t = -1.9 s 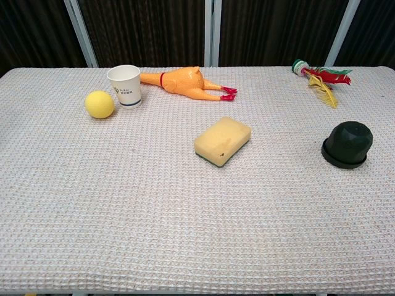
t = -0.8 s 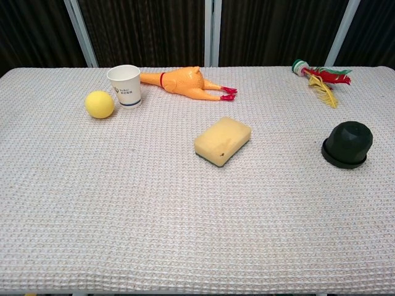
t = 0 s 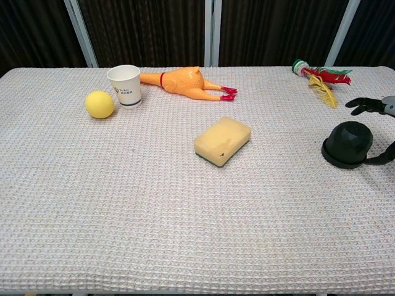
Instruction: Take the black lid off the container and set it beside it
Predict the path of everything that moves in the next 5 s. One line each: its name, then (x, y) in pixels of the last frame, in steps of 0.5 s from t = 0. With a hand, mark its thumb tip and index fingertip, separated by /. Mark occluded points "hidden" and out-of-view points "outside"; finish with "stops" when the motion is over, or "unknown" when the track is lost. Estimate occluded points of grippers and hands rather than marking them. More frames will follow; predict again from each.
black dome-shaped lid: (349, 142) (349, 142) (349, 142) (349, 140) (348, 119) (353, 31) (357, 42) hidden (326, 98) (352, 1) (331, 105)
black round container base: (344, 152) (344, 152) (344, 152) (344, 150) (342, 129) (345, 46) (350, 57) hidden (320, 109) (346, 3) (327, 116)
five-fingered robot hand: (363, 162)/(346, 105) (354, 171)/(336, 117) (347, 169)/(332, 116) (345, 164)/(332, 111) (344, 143)/(332, 99) (347, 64)/(332, 16) (352, 75)/(338, 28) outside (327, 125)/(305, 87) (346, 14)/(330, 0) (332, 131)/(311, 96)

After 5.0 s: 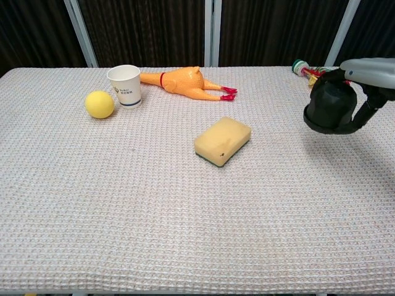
black dome-shaped lid: (331, 105) hidden hidden (323, 91) (347, 68) (305, 107) (335, 130) (333, 139) (332, 139) (332, 138) (337, 123)
black round container base: (327, 116) hidden hidden (318, 102) (343, 78) (300, 117) (331, 140) (329, 149) stops
five-fingered robot hand: (332, 131)/(311, 96) outside outside (325, 118)/(303, 79) (347, 95)/(328, 54) (308, 133)/(284, 95) (337, 154)/(315, 117) (336, 162)/(309, 111) (339, 159)/(312, 113) (340, 155)/(317, 117) (344, 139)/(326, 103)

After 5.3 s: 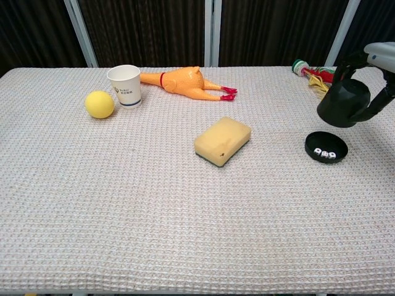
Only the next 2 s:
black dome-shaped lid: (344, 104) (385, 123) (386, 139) (384, 144) (384, 144)
five-fingered robot hand: (350, 120)/(333, 83) (393, 137)/(380, 102) (394, 144)/(381, 107) (394, 109)/(378, 70) outside

